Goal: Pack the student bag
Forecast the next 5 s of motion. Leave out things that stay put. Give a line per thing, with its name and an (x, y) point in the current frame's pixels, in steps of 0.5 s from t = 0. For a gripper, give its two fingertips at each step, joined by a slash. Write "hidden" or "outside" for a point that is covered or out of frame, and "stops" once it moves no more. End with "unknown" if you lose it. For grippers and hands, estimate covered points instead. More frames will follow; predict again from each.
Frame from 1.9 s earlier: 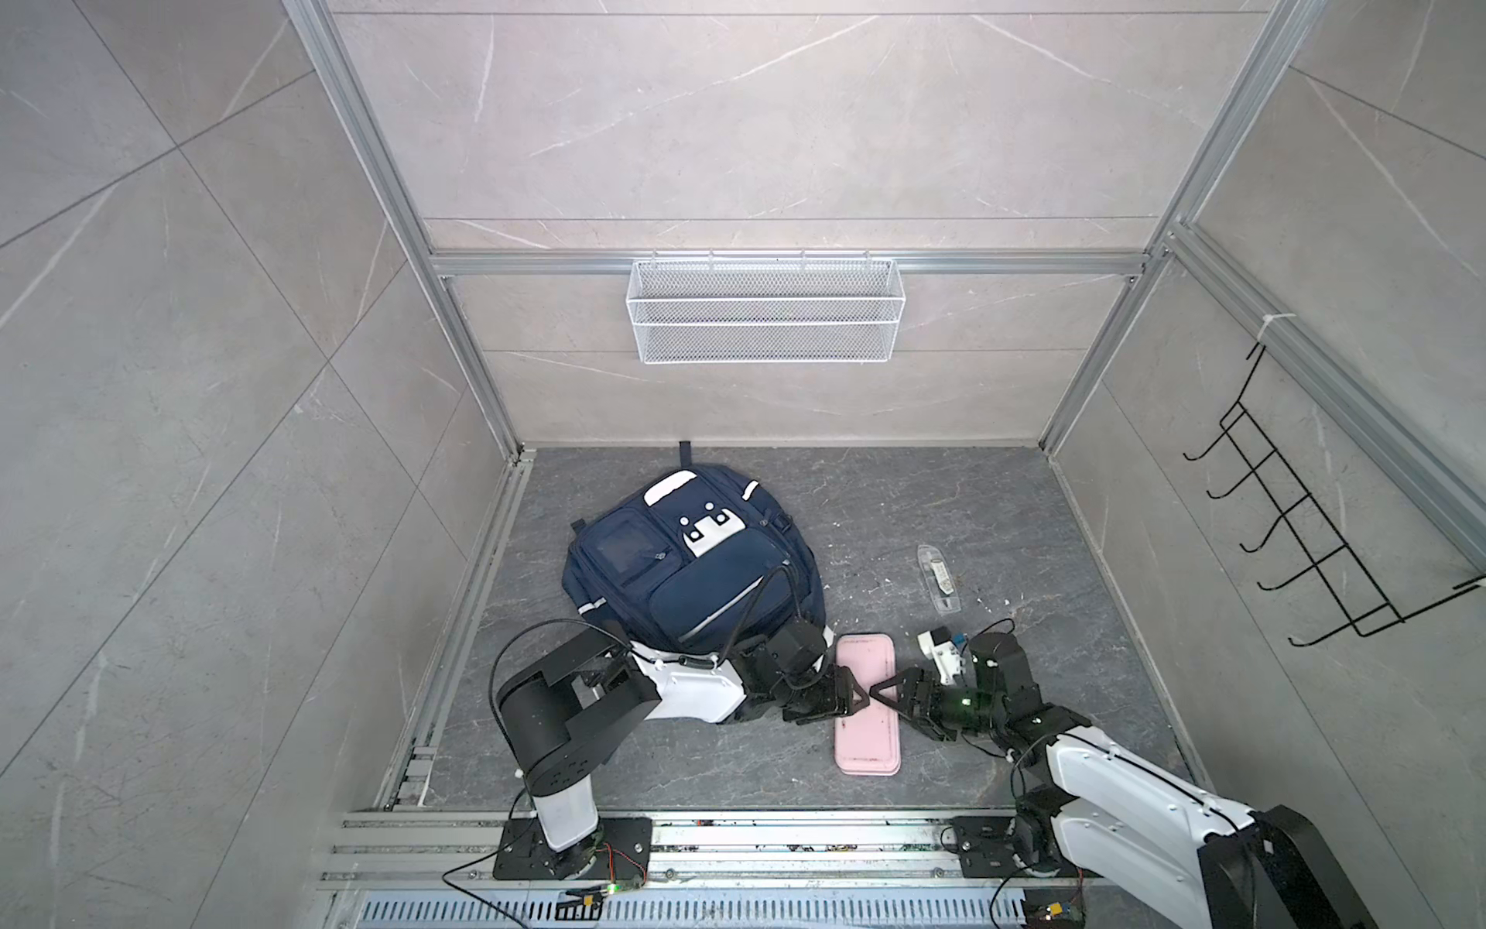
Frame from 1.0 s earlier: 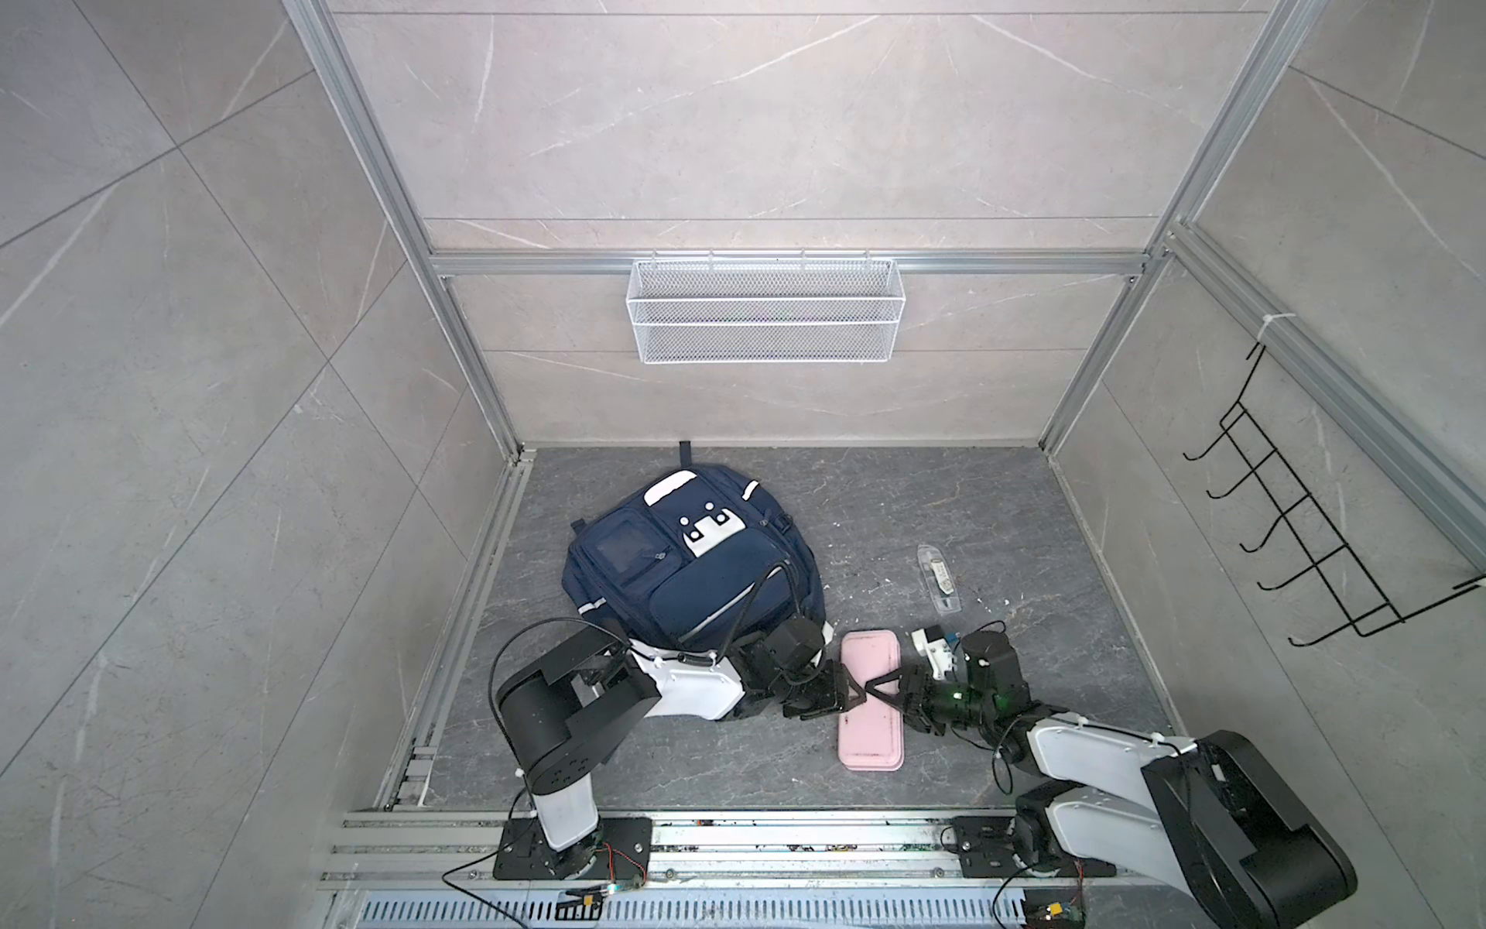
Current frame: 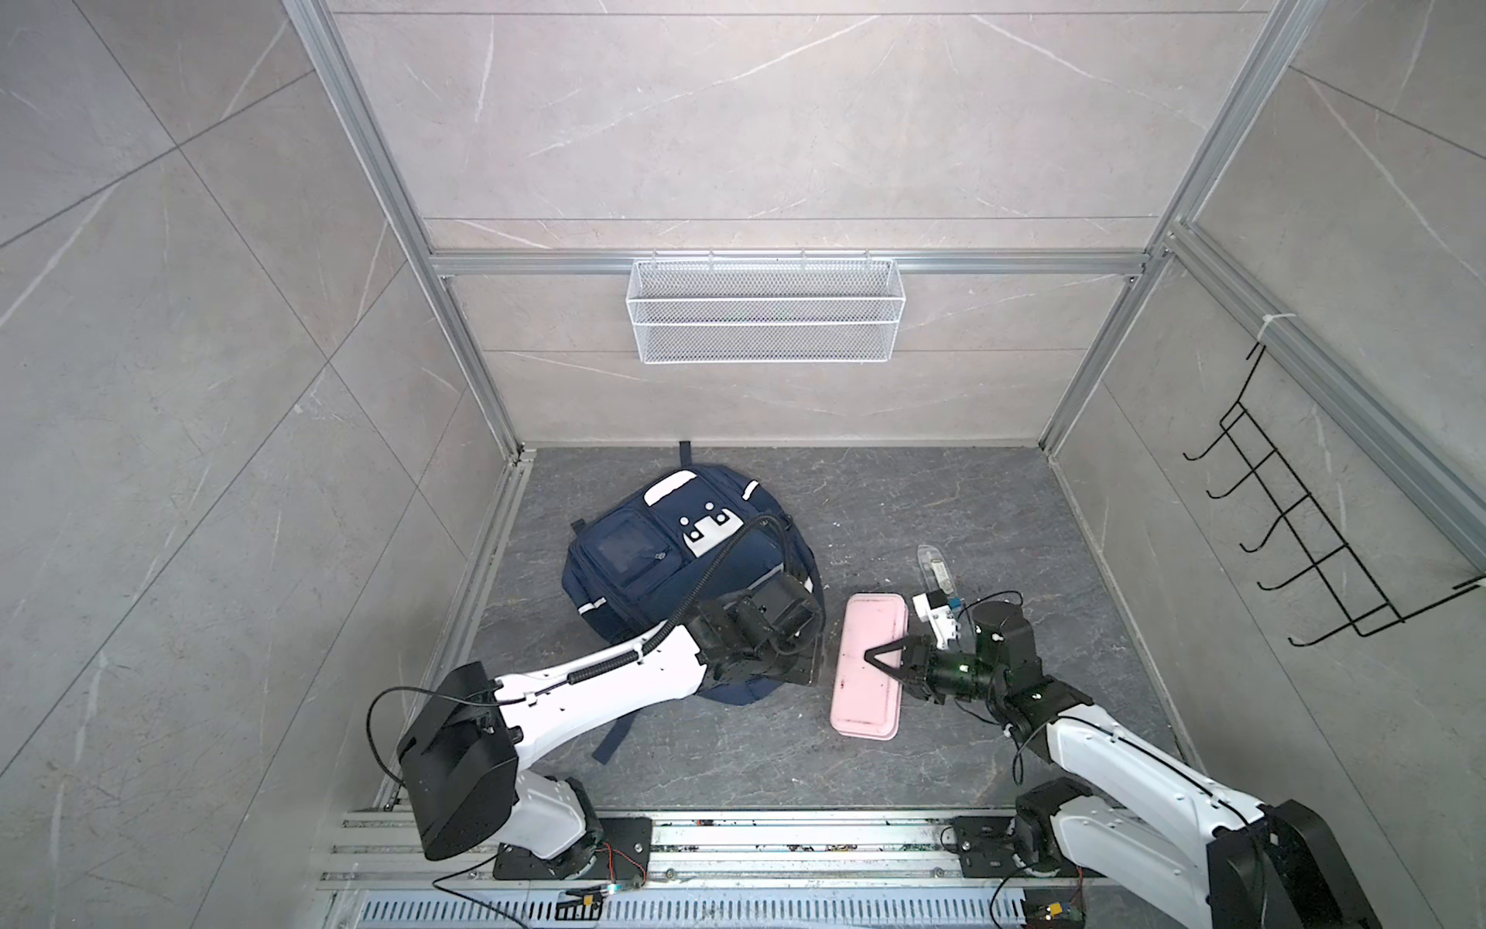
navy blue backpack: (694, 578) (694, 578) (694, 578) (695, 577) (697, 575) (705, 578) (717, 583) stops
pink pencil case: (871, 667) (870, 661) (869, 655) (861, 650) (844, 643) (804, 615) hidden hidden hidden hidden hidden
left gripper: (815, 680)/(817, 662) (821, 662)/(824, 644) (827, 643)/(831, 626) (815, 623)/(821, 608) (780, 591)/(790, 578) (750, 567)/(762, 555) (744, 559)/(756, 547) (739, 554)/(751, 543) (733, 555)/(744, 546) (757, 579)/(769, 569) (785, 606)/(796, 595)
right gripper: (864, 655)/(880, 669) (863, 649)/(880, 664) (862, 643)/(880, 659) (855, 638)/(874, 654) (839, 631)/(857, 648) (798, 605)/(817, 622) (771, 587)/(783, 603) (761, 588)/(770, 604) (767, 591)/(777, 615) (814, 607)/(815, 634) (853, 638)/(851, 656)

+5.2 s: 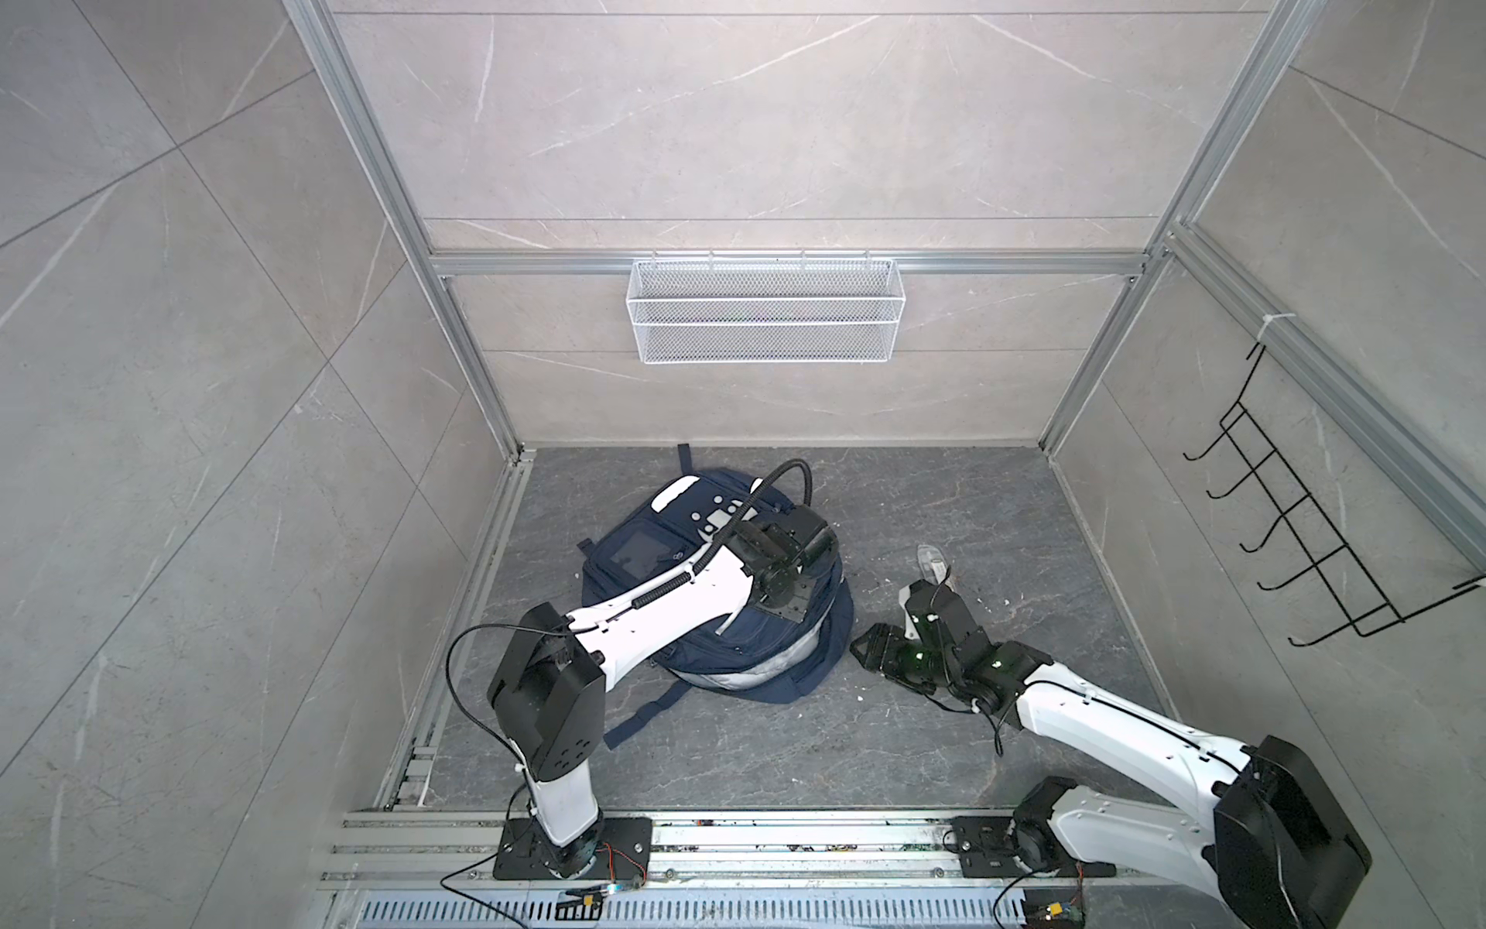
pink pencil case: hidden hidden hidden hidden (734, 592) (782, 596) (851, 605) (889, 650) (876, 631) stops
left gripper: (794, 615)/(806, 604) (752, 571)/(764, 560) (738, 564)/(750, 553) (736, 562)/(748, 553) (724, 560)/(736, 550) (726, 570)/(738, 559) (737, 580)/(749, 570) (749, 583)/(761, 574) (759, 587)/(770, 578) (762, 590)/(773, 581) (800, 577)/(811, 567)
right gripper: (854, 641)/(854, 657) (808, 625)/(817, 641) (759, 602)/(771, 615) (748, 611)/(759, 622) (750, 608)/(764, 625) (790, 608)/(804, 625) (856, 617)/(868, 633) (892, 659)/(906, 673) (885, 640)/(899, 652) (892, 648)/(906, 662) (855, 658)/(869, 672)

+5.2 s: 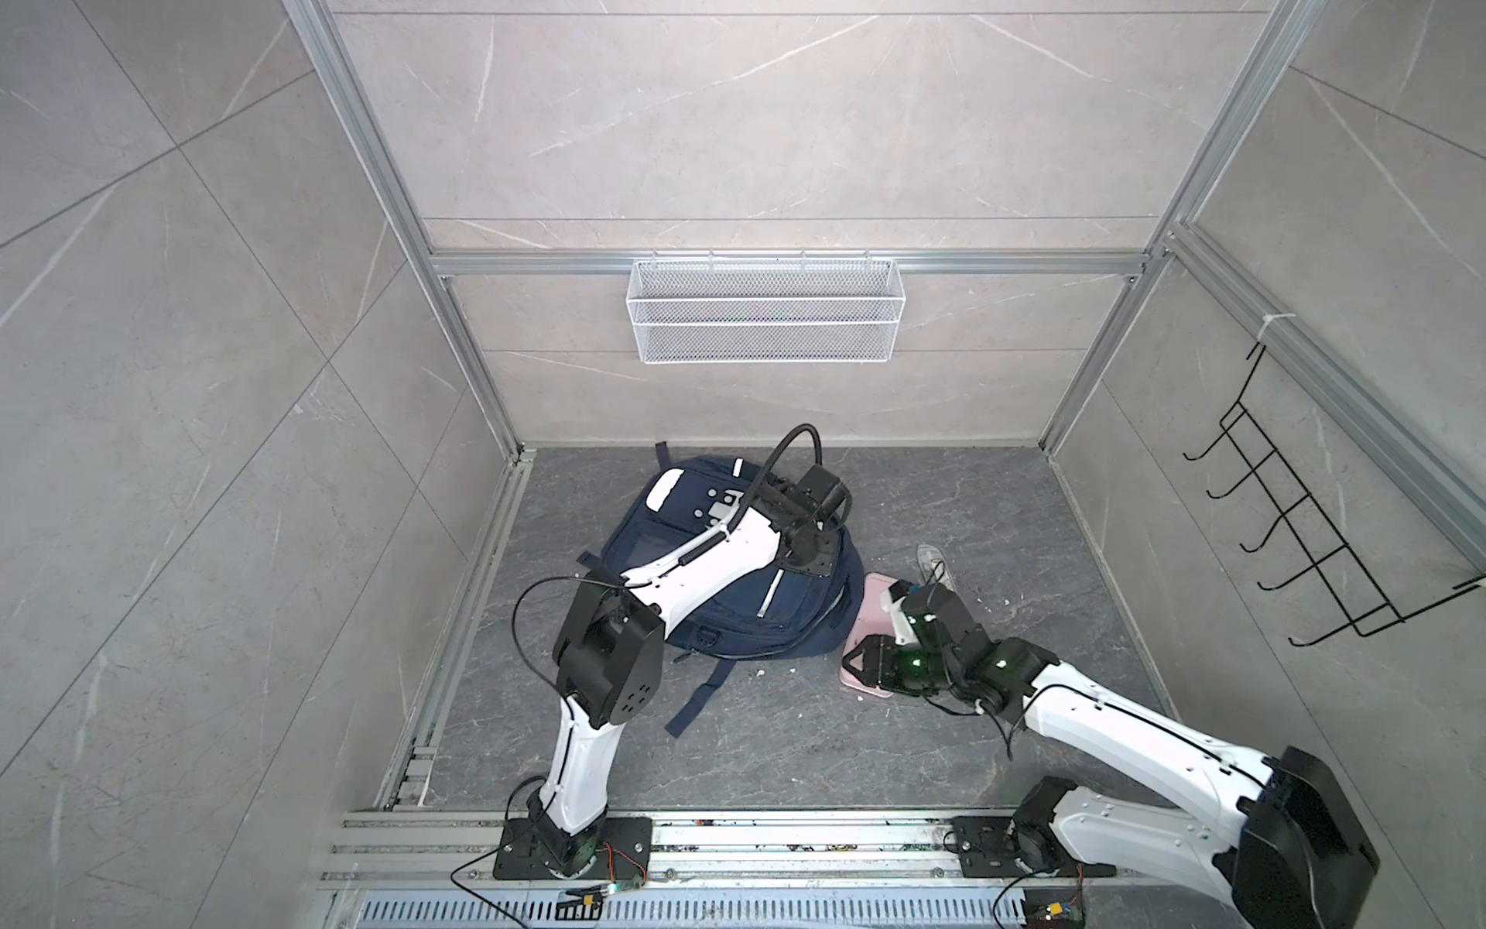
left gripper: (815, 571)/(827, 562) (689, 621)/(701, 611) (651, 639)/(658, 625) (649, 632)/(653, 618) stops
right gripper: (840, 662)/(854, 676) (741, 672)/(753, 693) (687, 666)/(697, 687) (671, 662)/(676, 683) (650, 644)/(653, 662) (649, 652)/(650, 668) (665, 659)/(663, 677) (652, 641)/(650, 662) (639, 649)/(638, 667) (636, 647)/(636, 667) (636, 630)/(636, 649)

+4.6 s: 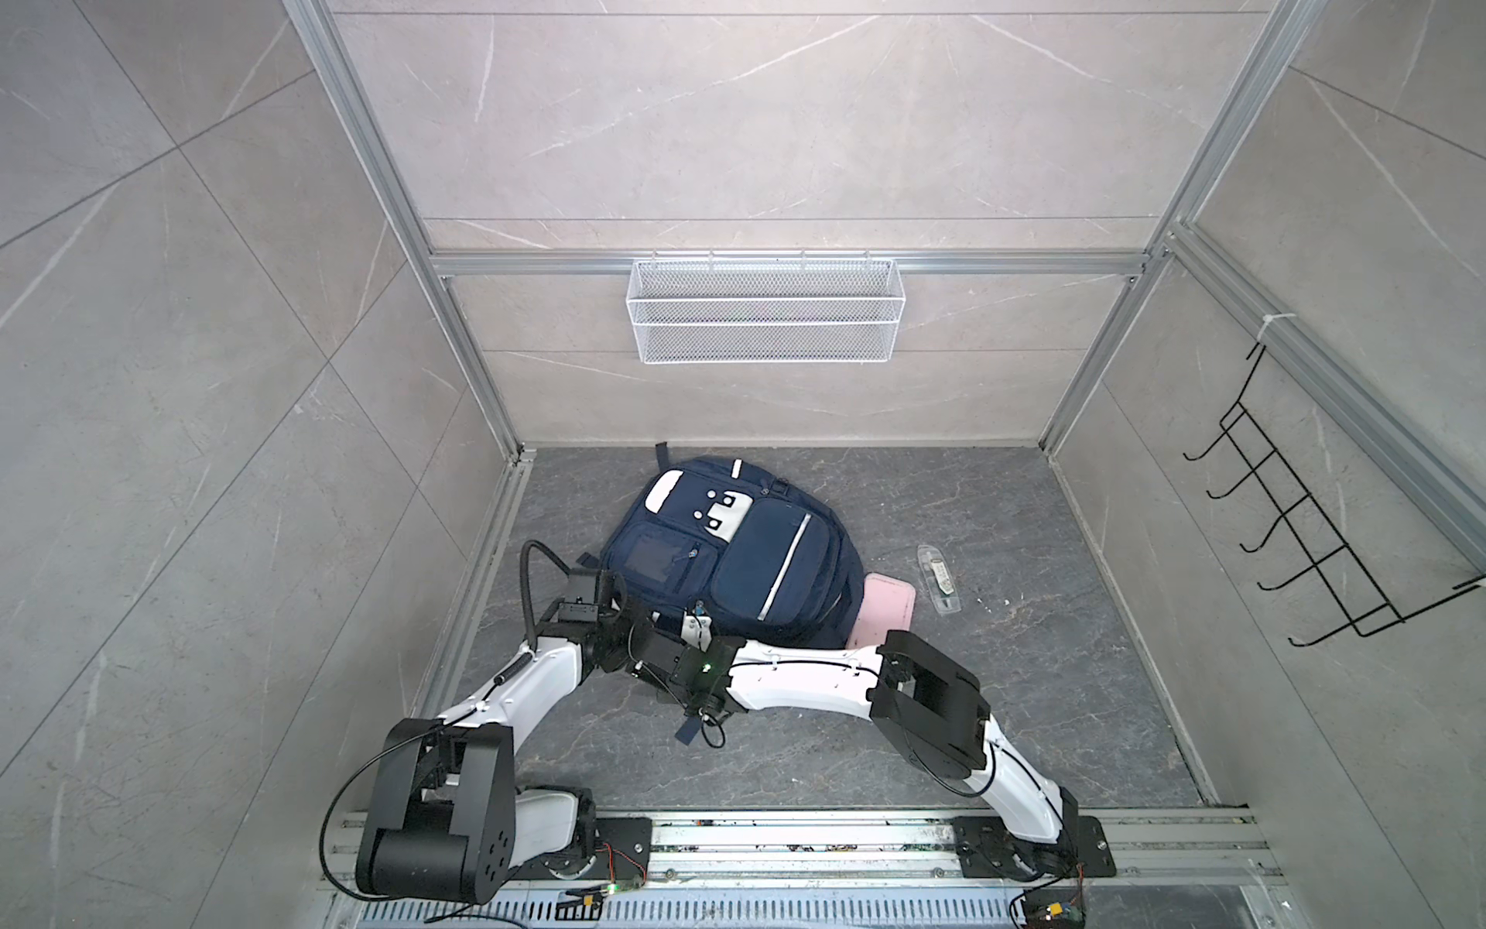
navy blue backpack: (731, 557) (729, 555) (726, 559) (724, 562) (720, 561) (707, 567) (703, 573) stops
left gripper: (643, 632)/(648, 618) (639, 632)/(643, 618) (635, 629)/(639, 615) (630, 624)/(634, 610) (621, 602)/(625, 588) (625, 600)/(627, 583) (638, 661)/(640, 644) (646, 673)/(648, 656) (653, 669)/(655, 653) stops
right gripper: (634, 643)/(634, 664) (636, 627)/(636, 646) (681, 639)/(680, 659) (728, 645)/(725, 666) (748, 636)/(744, 655) (670, 642)/(668, 663) (658, 643)/(655, 664) (657, 643)/(655, 664) (673, 650)/(669, 669) (792, 620)/(789, 641) (749, 626)/(747, 646)

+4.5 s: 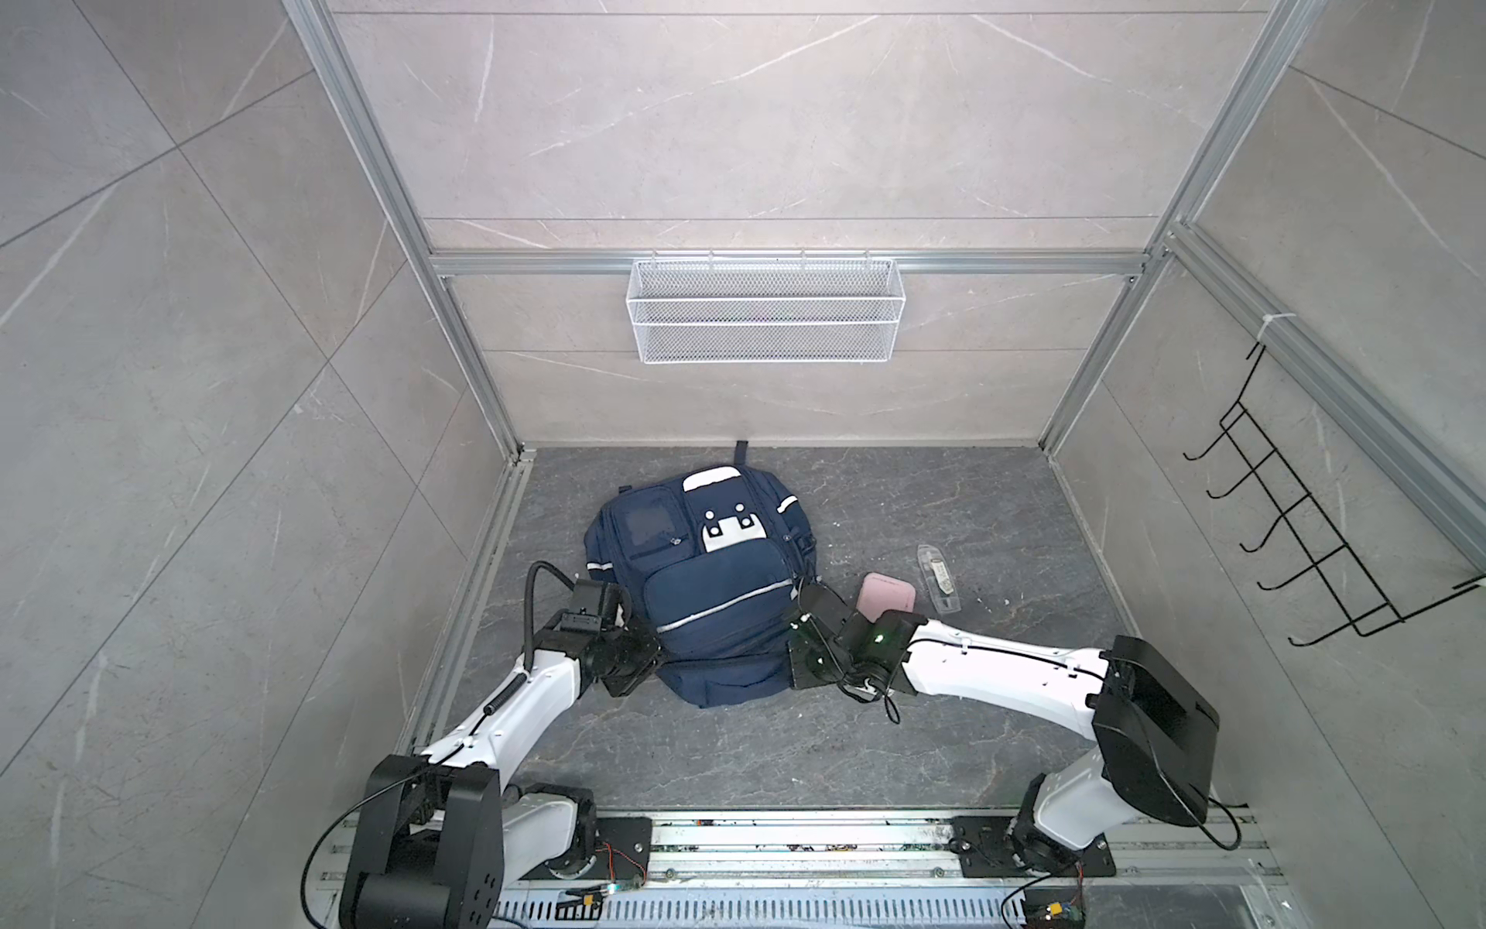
navy blue backpack: (703, 581) (714, 576) (725, 572) (733, 570) (732, 572) (729, 575) (728, 579) stops
right gripper: (792, 620)/(789, 641) (749, 626)/(747, 646) (707, 632)/(705, 651) (679, 638)/(676, 656) (705, 645)/(702, 664) (763, 624)/(762, 643) (807, 610)/(807, 628) (821, 612)/(820, 631) (810, 609)/(809, 629) (794, 609)/(796, 628) (788, 615)/(794, 634)

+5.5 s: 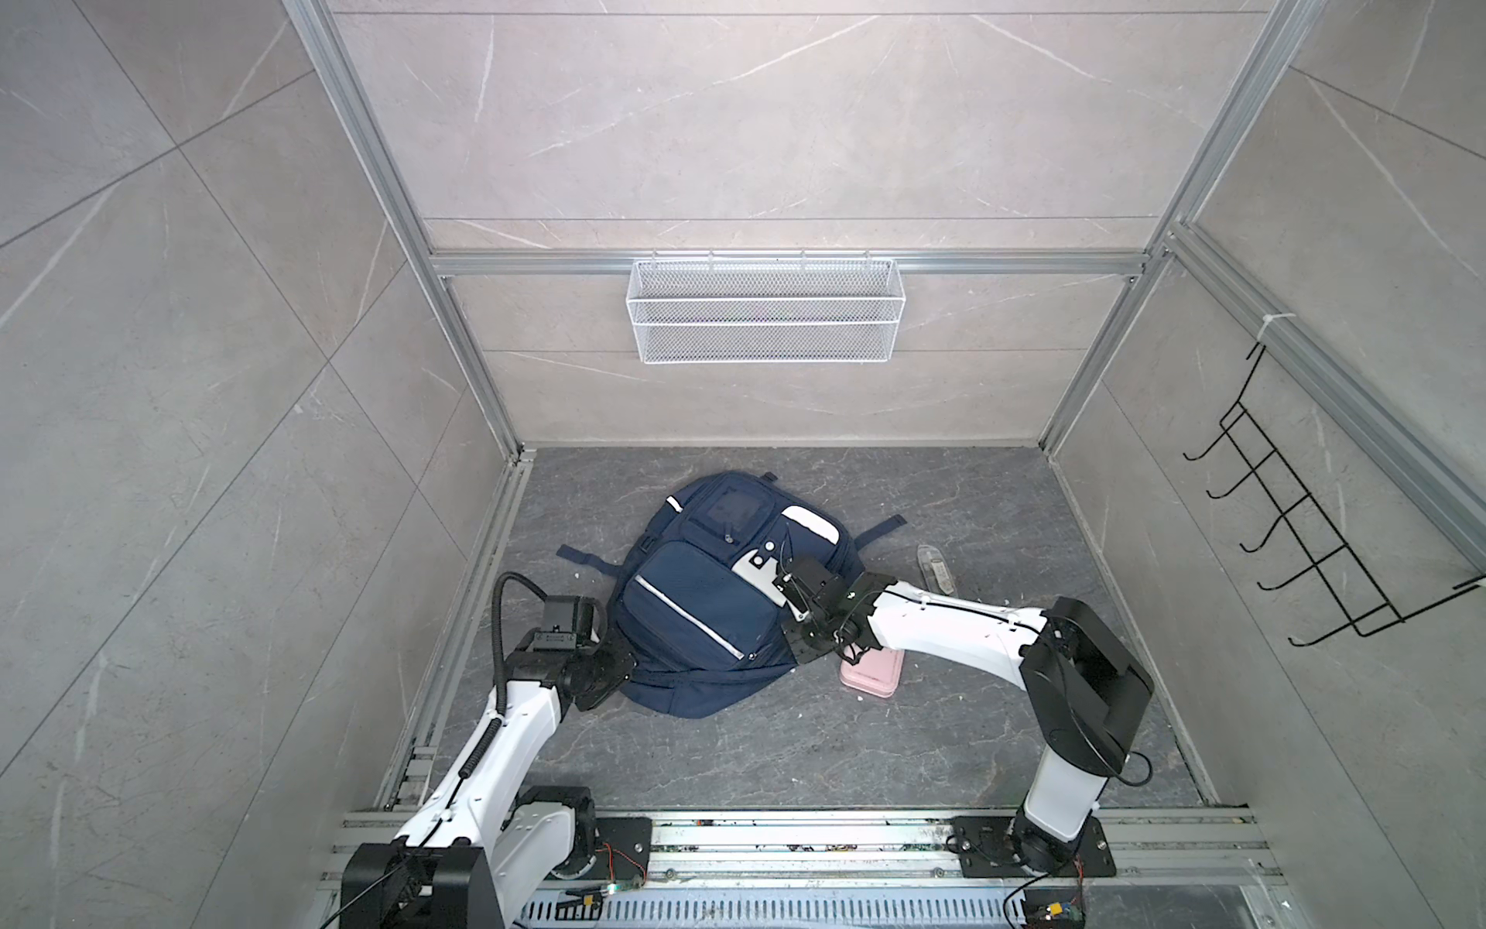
left gripper: (629, 669)/(632, 653) (629, 669)/(632, 653) (629, 669)/(632, 653) (629, 669)/(632, 653) (629, 671)/(632, 654) (637, 671)/(637, 653) (644, 645)/(640, 628) (661, 628)/(657, 611) (680, 614)/(677, 596) (681, 603)/(677, 584) (646, 622)/(643, 604)
right gripper: (783, 615)/(789, 634) (750, 595)/(755, 611) (739, 603)/(746, 618) (729, 611)/(738, 626) (730, 630)/(740, 648) (717, 641)/(726, 660) (720, 641)/(728, 662) (716, 640)/(723, 662) (709, 639)/(716, 662) (690, 633)/(696, 657) (662, 618)/(669, 641)

